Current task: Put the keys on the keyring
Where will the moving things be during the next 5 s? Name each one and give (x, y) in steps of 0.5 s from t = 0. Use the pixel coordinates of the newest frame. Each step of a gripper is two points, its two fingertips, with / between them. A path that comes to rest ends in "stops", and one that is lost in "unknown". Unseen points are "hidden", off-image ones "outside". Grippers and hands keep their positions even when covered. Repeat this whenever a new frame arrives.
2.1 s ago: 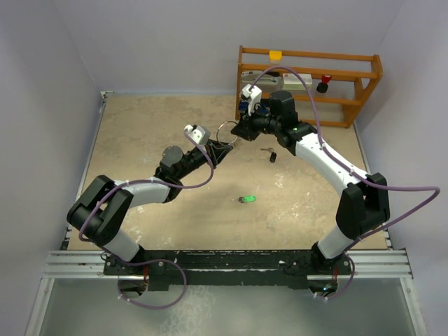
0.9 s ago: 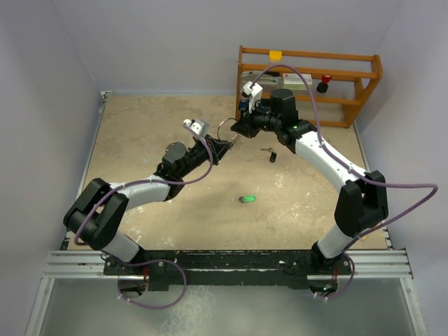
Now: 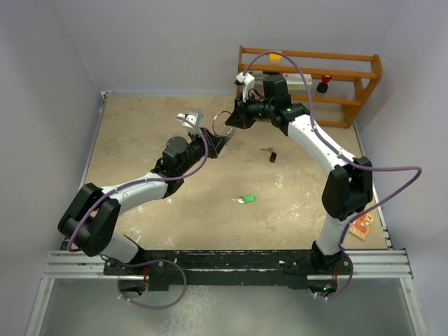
large metal keyring with clips: (223, 125) (222, 125) (222, 128) (222, 128) (223, 124) (232, 120) (232, 122) (232, 124) (230, 129) stops
robot's left gripper: (226, 136)/(227, 136) (224, 135)/(226, 135) (223, 131)/(226, 132) (223, 132)/(228, 133) (221, 136)/(226, 138) (222, 138)/(227, 141) (226, 142)/(231, 146) stops
robot's right gripper: (225, 124)/(226, 123) (225, 125)/(226, 124) (226, 128)/(226, 128) (226, 128)/(226, 127) (226, 124)/(227, 124) (237, 118)/(238, 118) (238, 119)/(239, 119) (237, 121)/(238, 120) (235, 125)/(236, 124) (232, 128)/(233, 127) (231, 129)/(231, 128)

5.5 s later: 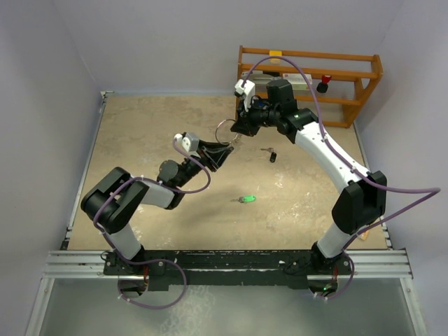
large metal keyring with clips: (227, 132) (227, 132) (227, 132) (227, 132) (227, 132) (225, 128) (222, 122) (219, 117) (218, 118) (217, 118) (217, 122)
robot's left gripper: (229, 143)/(232, 147) (230, 142)/(233, 145) (230, 142)/(233, 145) (231, 142)/(234, 144) (232, 143)/(233, 143) (232, 143)/(232, 143) (226, 135)/(227, 135) (222, 129)/(223, 129) stops
robot's right gripper: (231, 129)/(231, 128) (231, 129)/(231, 128) (231, 129)/(231, 128) (231, 129)/(231, 128) (231, 129)/(231, 128) (231, 129)/(231, 128) (225, 121)/(226, 120) (222, 116)/(223, 116) (222, 118)/(222, 117) stops

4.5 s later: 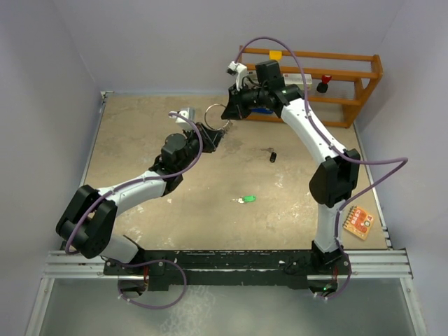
large metal keyring with clips: (217, 118) (218, 122) (220, 130) (225, 139) (234, 133) (239, 124) (239, 122) (238, 122) (239, 127) stops
robot's left gripper: (222, 131)/(224, 131) (221, 132)/(222, 132) (201, 128)/(214, 127) (197, 131)/(208, 128) (201, 136)/(210, 134) (211, 138)/(220, 137) (217, 139)/(224, 140) (219, 141)/(226, 142) (221, 137)/(227, 139) (227, 138)/(230, 139) (228, 138)/(229, 139)
robot's right gripper: (221, 118)/(221, 118) (220, 120)/(220, 120) (223, 144)/(223, 144) (226, 143)/(226, 143) (233, 136)/(233, 136) (239, 124)/(239, 125) (239, 125)/(239, 125) (239, 126)/(239, 126) (239, 130)/(239, 130) stops

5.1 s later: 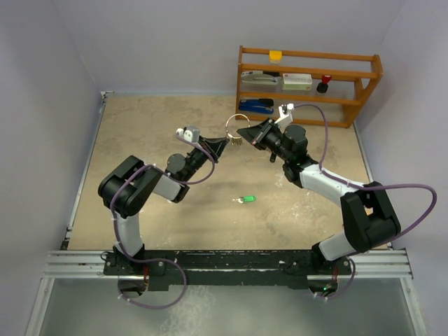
large metal keyring with clips: (238, 127) (237, 128) (238, 129) (239, 134) (239, 139) (240, 146) (241, 152) (242, 146) (243, 144) stops
robot's left gripper: (228, 138)/(229, 138) (227, 137)/(228, 138) (226, 138)/(227, 138) (225, 133)/(226, 134) (225, 138)/(225, 139) (227, 141)/(228, 141) (228, 145)/(229, 146) (223, 146)/(230, 153) (225, 149)/(232, 158) (230, 143)/(236, 153) (237, 147)/(240, 153)
robot's right gripper: (238, 130)/(238, 131) (238, 131)/(238, 131) (238, 133)/(238, 133) (241, 135)/(241, 135) (240, 140)/(240, 140) (240, 150)/(240, 150) (241, 153)/(242, 153) (243, 149)/(243, 149) (244, 146)/(244, 146) stops

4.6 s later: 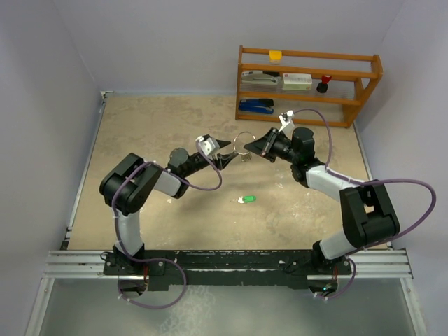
large metal keyring with clips: (244, 144) (245, 144) (244, 142) (231, 149) (223, 154) (225, 150) (232, 144) (232, 147) (231, 149) (233, 150) (235, 146)
robot's left gripper: (232, 143)/(238, 153) (239, 149)/(239, 150) (235, 149)/(236, 149) (228, 149)/(228, 150) (225, 151)/(225, 152) (229, 141)/(230, 142) (234, 140)/(235, 141) (237, 143)/(237, 144) stops
robot's right gripper: (245, 146)/(245, 146) (245, 145)/(245, 145) (244, 146)/(245, 146) (246, 142)/(250, 144) (249, 136)/(253, 138) (237, 147)/(242, 148) (232, 151)/(237, 149) (230, 149)/(232, 148) (231, 149)/(231, 149) stops

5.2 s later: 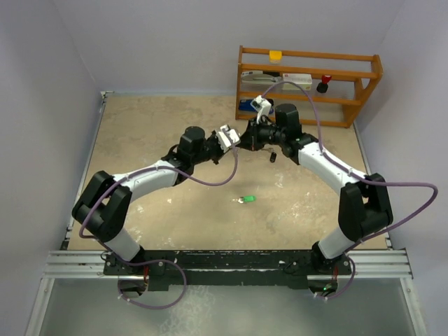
robot's left gripper: (232, 145)/(233, 147) (214, 135)/(217, 137) (209, 136)/(212, 138) (216, 136)/(220, 138) (221, 136)/(226, 140) (224, 140)/(229, 144) (226, 140)/(231, 145) (226, 138)/(232, 143) (214, 133)/(221, 137) (209, 130)/(224, 141) (216, 127)/(230, 139)

